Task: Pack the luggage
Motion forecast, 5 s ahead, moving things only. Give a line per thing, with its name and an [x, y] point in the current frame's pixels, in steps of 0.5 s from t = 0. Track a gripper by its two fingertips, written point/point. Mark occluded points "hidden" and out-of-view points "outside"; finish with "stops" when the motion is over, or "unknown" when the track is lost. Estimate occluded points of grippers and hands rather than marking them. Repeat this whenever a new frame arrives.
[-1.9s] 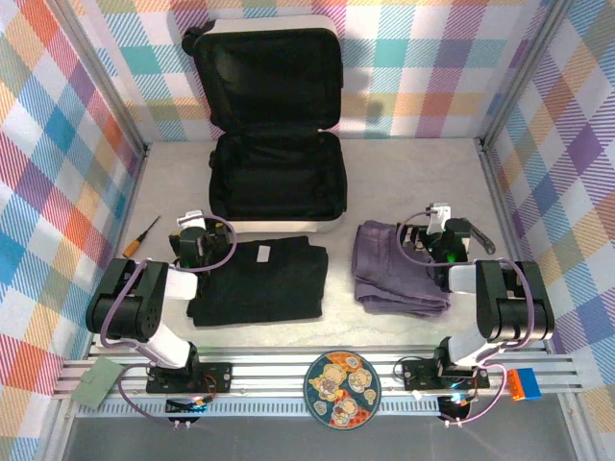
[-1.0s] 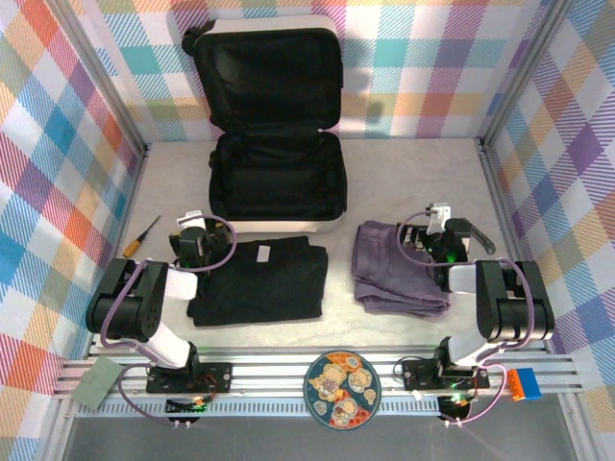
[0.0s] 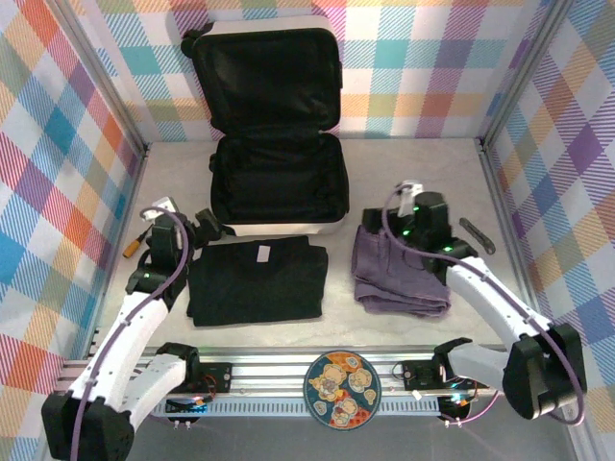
folded black garment: [258, 281] [258, 281] [258, 281] [258, 281] [259, 279] [262, 278] [264, 264] [268, 240] [276, 261] [285, 286] [285, 286]
robot's left gripper: [169, 231]/[203, 214] [179, 281]/[209, 261] [191, 301]/[221, 282] [201, 301]/[228, 283] [218, 297]/[240, 285] [231, 289]/[231, 289] [222, 268]/[222, 268] [224, 240]/[224, 240] [228, 261]/[228, 261] [217, 292]/[238, 281] [225, 289]/[249, 278]
robot's right gripper: [367, 211]/[396, 209] [316, 267]/[343, 265] [296, 272]/[323, 271] [284, 279]/[310, 277] [281, 281]/[303, 279] [293, 280]/[293, 280] [292, 257]/[292, 256] [301, 213]/[302, 213] [308, 248]/[308, 247] [324, 282]/[325, 282] [322, 280]/[323, 280]

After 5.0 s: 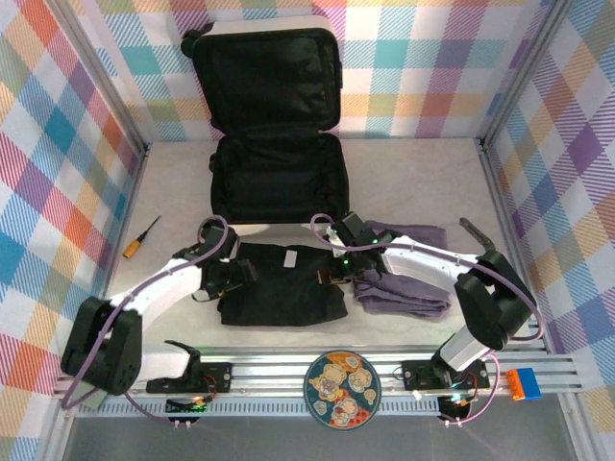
folded black garment: [285, 286] [289, 286] [293, 286] [285, 240] [277, 195] [277, 187] stops
robot's left gripper: [225, 288]/[250, 278] [244, 272]/[265, 267] [266, 272]/[267, 272] [260, 229]/[262, 229] [243, 176]/[245, 175] [244, 173]/[246, 173] [246, 173]/[247, 172] [237, 167]/[252, 161] [232, 160]/[249, 154] [244, 173]/[260, 167] [249, 180]/[263, 173]
robot's right gripper: [322, 280]/[323, 280] [322, 279]/[323, 279] [324, 276]/[325, 276] [315, 231]/[315, 231] [307, 176]/[308, 176] [302, 171]/[302, 171] [306, 176]/[306, 176] [304, 169]/[315, 170] [309, 162]/[324, 165] [295, 157]/[306, 158] [291, 179]/[301, 181]

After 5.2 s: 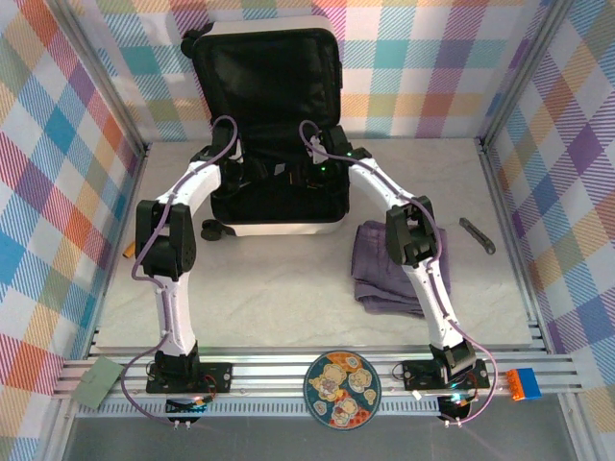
folded purple trousers: [401, 269] [401, 269] [401, 269] [399, 269] [396, 269] [359, 277] stops
robot's left gripper: [249, 182]/[263, 175] [247, 179]/[262, 172] [251, 166]/[270, 162] [280, 224]/[299, 224] [292, 251]/[310, 251] [294, 256]/[312, 256] [304, 269]/[321, 269] [315, 270]/[332, 270] [321, 271]/[338, 271] [336, 272]/[340, 272] [342, 274]/[346, 275]
robot's right gripper: [294, 181]/[304, 183] [294, 178]/[305, 180] [313, 170]/[327, 170] [355, 241]/[376, 241] [362, 260]/[385, 264] [319, 270]/[340, 270] [363, 264]/[391, 269] [381, 281]/[411, 291] [376, 277]/[402, 289] [377, 277]/[388, 281] [380, 274]/[384, 276]

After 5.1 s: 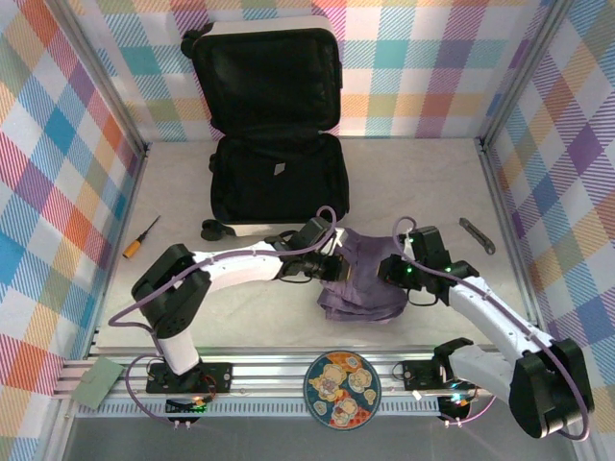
folded purple trousers: [364, 276] [362, 257] [340, 212] [311, 180] [295, 176] [288, 178] stops
robot's left gripper: [343, 273]/[347, 273] [341, 255]/[345, 256] [315, 212]/[320, 213] [289, 179]/[294, 180] [268, 167]/[272, 166] [263, 175]/[267, 175] [250, 177]/[264, 175] [242, 162]/[259, 160] [249, 160]/[266, 158] [261, 164]/[278, 162] [259, 180]/[275, 177]
robot's right gripper: [380, 271]/[383, 272] [377, 253]/[381, 254] [356, 209]/[359, 210] [319, 169]/[322, 170] [300, 160]/[303, 161] [301, 169]/[304, 170] [296, 166]/[308, 169] [297, 165]/[317, 168] [301, 151]/[323, 153] [295, 149]/[311, 150] [295, 165]/[308, 167]

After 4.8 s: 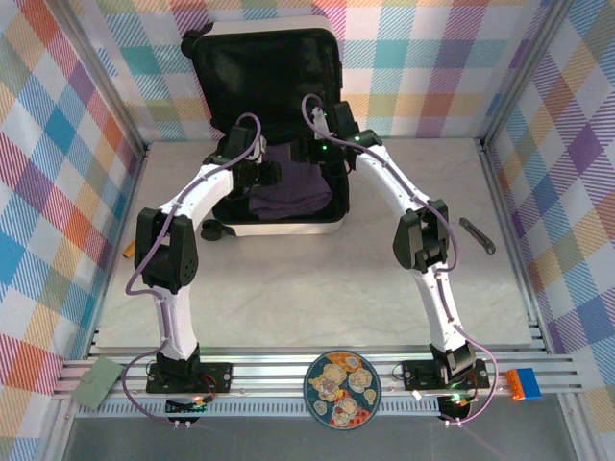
robot's left gripper: [261, 178]/[277, 175] [257, 182]/[272, 180] [256, 183]/[272, 180] [254, 181]/[270, 178] [253, 185]/[268, 183] [244, 182]/[260, 179] [221, 200]/[239, 197] [208, 216]/[225, 213] [206, 235]/[224, 232] stops
robot's right gripper: [293, 154]/[306, 155] [300, 170]/[314, 173] [301, 170]/[314, 173] [306, 175]/[320, 177] [301, 186]/[314, 188] [303, 178]/[317, 179] [314, 107]/[334, 105] [323, 94]/[347, 90] [317, 82]/[345, 74] [318, 74]/[339, 66] [331, 69]/[335, 67]

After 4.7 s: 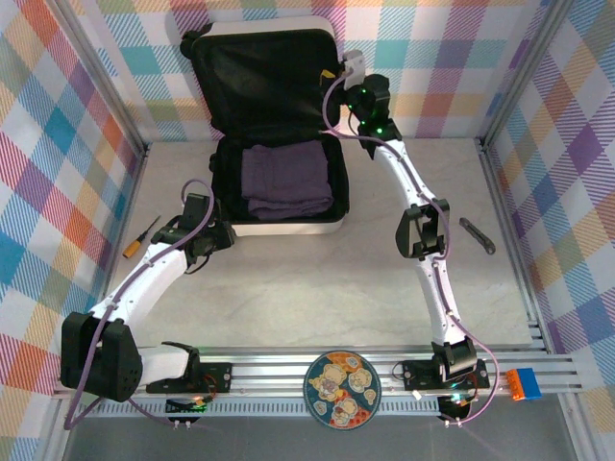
folded black garment: [279, 189] [279, 189] [280, 190] [282, 191] [288, 194] [292, 196] [292, 196] [292, 196] [292, 196] hidden hidden
folded purple trousers: [287, 180] [287, 180] [288, 180] [290, 182] [297, 187] [301, 189] [301, 189] [301, 189] [301, 189] hidden hidden
white hard-shell suitcase: [271, 127] [270, 127] [272, 130] [276, 134] [285, 139] [290, 145] [289, 151] [289, 163] [290, 174] [290, 178] [290, 181]
robot's left gripper: [208, 238]/[225, 234] [208, 237]/[225, 233] [200, 235]/[217, 230] [203, 233]/[219, 226] [207, 230]/[221, 224] [209, 221]/[224, 214] [202, 148]/[217, 136] [200, 152]/[213, 140] [175, 181]/[193, 169] [187, 174]/[207, 163] [205, 157]/[222, 149]
robot's right gripper: [323, 72]/[337, 67] [334, 68]/[334, 68] [336, 73]/[336, 73] [348, 86]/[348, 86] [364, 94]/[364, 94] [364, 106]/[364, 106] [362, 116]/[362, 116] [364, 137]/[364, 137] [373, 162]/[388, 157] [379, 153]/[403, 154] [355, 174]/[375, 182]

